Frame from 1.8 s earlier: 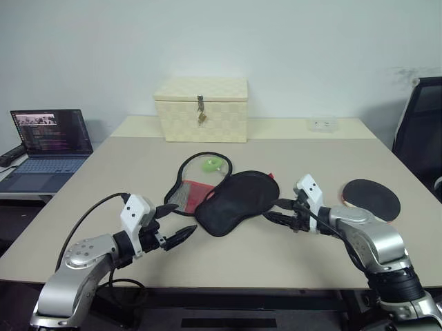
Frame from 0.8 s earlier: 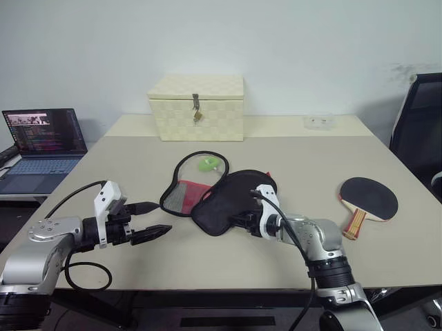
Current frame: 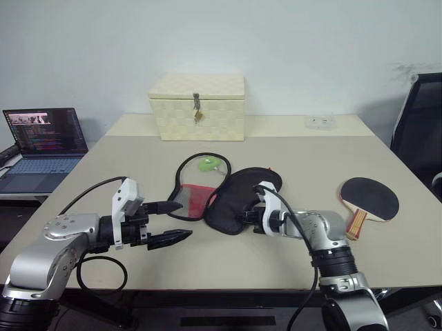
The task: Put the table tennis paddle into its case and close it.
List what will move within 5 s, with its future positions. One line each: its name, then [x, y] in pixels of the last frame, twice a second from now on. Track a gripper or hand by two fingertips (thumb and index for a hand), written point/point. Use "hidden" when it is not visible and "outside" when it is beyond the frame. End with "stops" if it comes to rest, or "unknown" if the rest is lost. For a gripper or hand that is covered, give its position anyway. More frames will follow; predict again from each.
black and red paddle case: [224, 194] [248, 199] [255, 197] [256, 197] [257, 197] [254, 197] [254, 197] [252, 197] [247, 195] [244, 191] [241, 192]
table tennis paddle: [367, 203] [367, 204] [367, 203] [369, 204] [370, 204] [359, 199] [344, 198] [335, 197] [328, 187] [311, 168] [305, 152]
green ring zipper pull: [209, 164] [221, 170] [225, 172] [226, 172] [228, 172] [225, 173] [224, 173] stops
left gripper: [183, 205]/[193, 232] [204, 215]/[210, 244] [209, 217]/[216, 247] [217, 212]/[223, 243] [221, 208]/[225, 239] [218, 210]/[222, 240] [216, 211]/[221, 241] [217, 210]/[221, 241] [214, 210]/[219, 240] stops
right gripper: [235, 218]/[239, 214] [277, 223]/[280, 220] [286, 215]/[289, 212] [310, 211]/[322, 204] [336, 209]/[356, 205] [340, 211]/[354, 208] [342, 217]/[357, 212] [338, 218]/[355, 212] [328, 206]/[345, 201] [311, 189]/[326, 185] [305, 176]/[320, 173]

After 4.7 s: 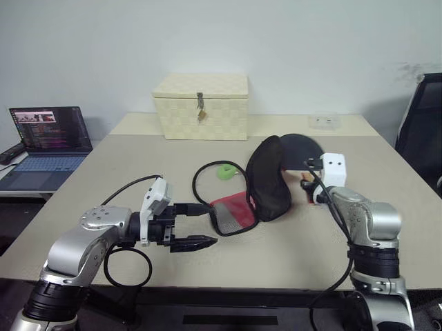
black and red paddle case: [244, 188] [239, 195] [243, 195] [243, 195] [243, 195] [243, 195] [244, 195] [253, 190] [268, 190] stops
table tennis paddle: [301, 159] [307, 148] [269, 181] [270, 183] [271, 184] [271, 185] [273, 185] [277, 185] [272, 185] stops
green ring zipper pull: [227, 171] [218, 172] [225, 171] [225, 171] [224, 172] [224, 172] [226, 171] [230, 170] [225, 171] stops
left gripper: [212, 210]/[218, 240] [213, 210]/[218, 241] [212, 208]/[218, 239] [203, 208]/[210, 233] [194, 207]/[202, 227] [184, 215]/[188, 221] [197, 207]/[198, 209] [221, 186]/[222, 189] [253, 165]/[255, 167] [226, 172]/[227, 174] [213, 183]/[214, 185]
right gripper: [301, 182]/[316, 179] [308, 172]/[323, 170] [269, 201]/[284, 197] [272, 194]/[289, 186] [275, 187]/[294, 175] [274, 192]/[293, 173] [274, 202]/[290, 182] [276, 204]/[291, 184] [286, 194]/[305, 180] [287, 192]/[306, 185] [281, 195]/[296, 191]

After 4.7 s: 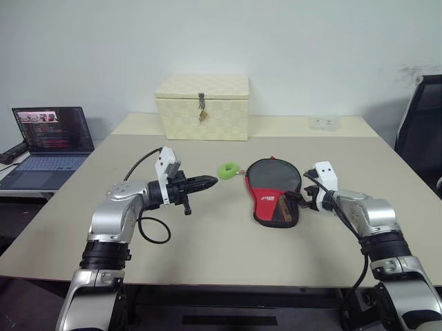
black and red paddle case: [274, 191] [269, 191] [265, 191] [254, 202] [243, 223] [244, 232] [243, 232] [244, 232] [247, 232] [249, 232] [251, 231]
table tennis paddle: [276, 185] [271, 185] [266, 185] [255, 195] [244, 214] [244, 222] [244, 222] [245, 222] [247, 222] [250, 221] [251, 221]
green ring zipper pull: [229, 170] [225, 171] [221, 173] [215, 174] [213, 180] [215, 185] [214, 185] [216, 185] [219, 184] [222, 183] [223, 182]
left gripper: [217, 179]/[218, 181] [211, 186]/[211, 188] [204, 194]/[205, 196] [202, 216]/[203, 218] [205, 234]/[206, 237] [207, 237]/[208, 240] [205, 235]/[206, 237] [201, 222]/[202, 226] [206, 207]/[211, 212] [211, 191]/[220, 199] [213, 180]/[226, 191]
right gripper: [285, 193]/[303, 188] [279, 197]/[292, 192] [273, 200]/[280, 196] [260, 212]/[265, 209] [250, 234]/[255, 231] [252, 241]/[256, 238] [249, 231]/[259, 223] [234, 212]/[251, 198] [233, 221]/[249, 207] [231, 229]/[247, 216] [232, 231]/[246, 218]

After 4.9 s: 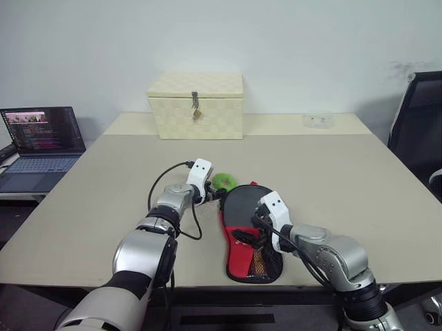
table tennis paddle: [251, 221] [251, 221] [250, 220] [252, 220] [254, 221] [258, 222] [261, 223] [257, 222] [255, 221] [257, 222] [253, 222]
green ring zipper pull: [224, 182] [222, 182] [220, 181] [236, 176] [258, 174] [280, 181] [298, 190] [294, 196] [292, 200] [294, 201] [290, 200]
white handheld controller: hidden hidden hidden hidden [12, 119] [11, 136] [8, 154] hidden hidden hidden hidden
left gripper: [213, 180]/[227, 191] [214, 180]/[223, 189] [214, 181]/[220, 186] [232, 178]/[235, 181] [254, 177]/[256, 180] [277, 182]/[278, 186] [295, 190]/[295, 194] [278, 176]/[281, 182] [253, 170]/[258, 177] [206, 189]/[211, 201] [204, 199]/[208, 212]
right gripper: [232, 232]/[247, 219] [231, 226]/[245, 214] [229, 220]/[244, 208] [232, 229]/[247, 216] [233, 238]/[250, 224] [234, 239]/[251, 225] [235, 239]/[251, 226] [231, 242]/[248, 227] [234, 237]/[252, 222] [265, 207]/[282, 196] [276, 213]/[293, 198]
human hand: outside outside outside outside [17, 110]/[29, 115] [11, 131]/[30, 132] [2, 152]/[28, 149] outside outside outside outside

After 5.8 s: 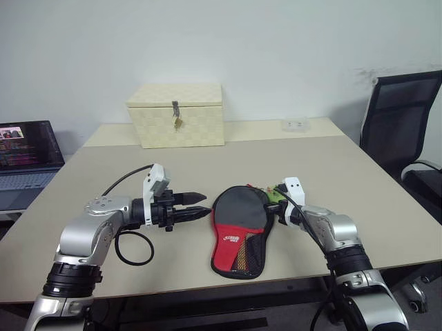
black and red paddle case: [241, 230] [244, 231] [249, 232] [251, 232] [252, 231] [258, 232] [260, 233] [259, 234] stops
table tennis paddle: [242, 220] [245, 221] [251, 221] [253, 221] [253, 221] [261, 223] stops
green ring zipper pull: [276, 196] [279, 196] [286, 196] [287, 195] [288, 194] [301, 205] [307, 212] [307, 217] stops
left gripper: [207, 197]/[211, 210] [210, 198]/[215, 212] [226, 197]/[231, 210] [237, 205]/[241, 218] [244, 214]/[247, 227] [254, 217]/[256, 230] [260, 219]/[261, 232] [255, 213]/[258, 227] [244, 205]/[248, 220] [234, 205]/[239, 218] [225, 205]/[230, 217]
right gripper: [264, 207]/[273, 202] [262, 214]/[273, 206] [281, 217]/[296, 201] [284, 210]/[295, 197] [285, 200]/[289, 195] [298, 209]/[303, 204] [305, 217]/[309, 212] [307, 227]/[313, 217] [311, 231]/[320, 215] [297, 232]/[305, 222] [282, 233]/[291, 229]

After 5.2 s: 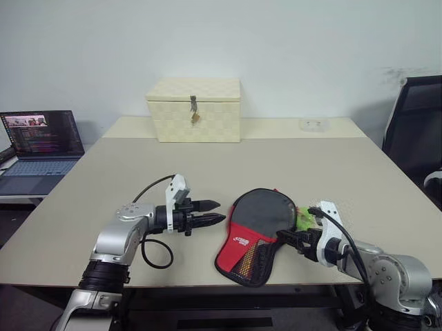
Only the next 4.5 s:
black and red paddle case: [257, 234] [253, 233] [242, 231] [244, 231] [245, 231] stops
table tennis paddle: [261, 226] [257, 223] [242, 221] [243, 221] [245, 221] stops
green ring zipper pull: [305, 219] [298, 216] [271, 196] [273, 197] [276, 198] [276, 198] [276, 198] [277, 195] [284, 183] [285, 181]
left gripper: [221, 205]/[226, 217] [220, 204]/[225, 217] [220, 206]/[225, 219] [227, 203]/[231, 217] [235, 201]/[240, 216] [244, 203]/[252, 224] [247, 204]/[255, 226] [250, 204]/[258, 226] [251, 204]/[261, 226] [251, 205]/[261, 227]
right gripper: [276, 233]/[285, 232] [274, 230]/[279, 228] [262, 215]/[267, 212] [268, 216]/[278, 206] [277, 215]/[292, 198] [286, 209]/[303, 193] [280, 202]/[292, 188] [276, 203]/[281, 193] [281, 188]/[285, 183] [282, 185]/[286, 180]

